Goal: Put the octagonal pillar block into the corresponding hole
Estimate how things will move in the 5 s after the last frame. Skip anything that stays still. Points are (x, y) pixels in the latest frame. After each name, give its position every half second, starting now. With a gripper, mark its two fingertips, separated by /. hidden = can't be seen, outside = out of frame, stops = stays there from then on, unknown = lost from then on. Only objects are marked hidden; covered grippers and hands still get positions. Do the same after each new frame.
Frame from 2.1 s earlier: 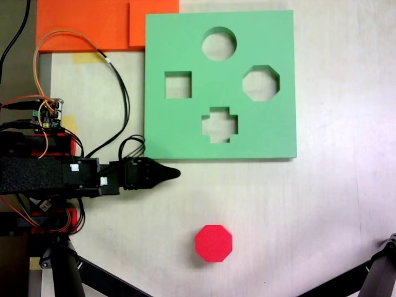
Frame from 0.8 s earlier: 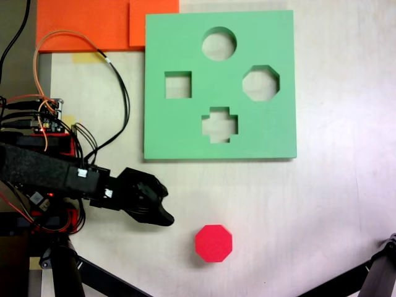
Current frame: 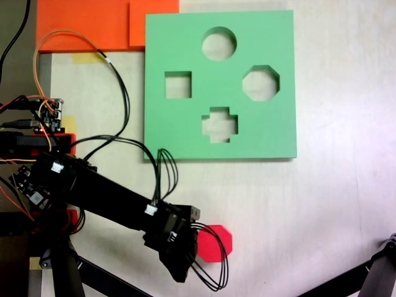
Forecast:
red octagonal block: (213, 244) (216, 244) (217, 243) (219, 243) (219, 242) (219, 225) (240, 147) (251, 102) (257, 82) (258, 77) (254, 75)
black robot gripper: (197, 214)/(182, 280) (209, 222)/(192, 291) (217, 221)/(202, 282) (225, 221)/(212, 274) (229, 219)/(217, 264) (222, 197)/(207, 240) (238, 114)/(226, 164) (250, 72)/(241, 119) (256, 55)/(249, 101) (257, 50)/(250, 97) (253, 48)/(244, 95)

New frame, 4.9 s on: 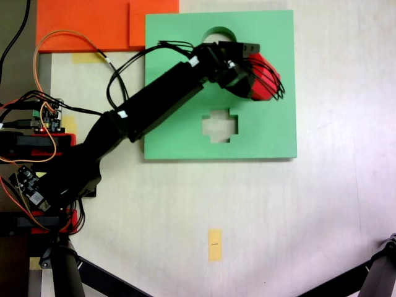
red octagonal block: (257, 77) (241, 71) (239, 78) (247, 82) (256, 79) (267, 77) (266, 76) stops
black robot gripper: (257, 50)/(248, 96) (237, 42)/(228, 92) (242, 49)/(231, 98) (254, 56)/(249, 104) (262, 53)/(259, 101) (277, 50)/(279, 96) (272, 46)/(280, 91) (263, 45)/(276, 90) (247, 50)/(256, 114) (243, 41)/(253, 108) (248, 44)/(261, 105)

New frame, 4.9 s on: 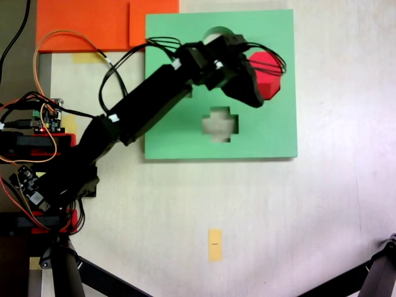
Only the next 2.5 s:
black robot gripper: (246, 43)/(260, 105) (254, 45)/(267, 102) (251, 54)/(266, 114) (217, 31)/(243, 57) (247, 173)/(263, 188) (180, 188)/(182, 189)

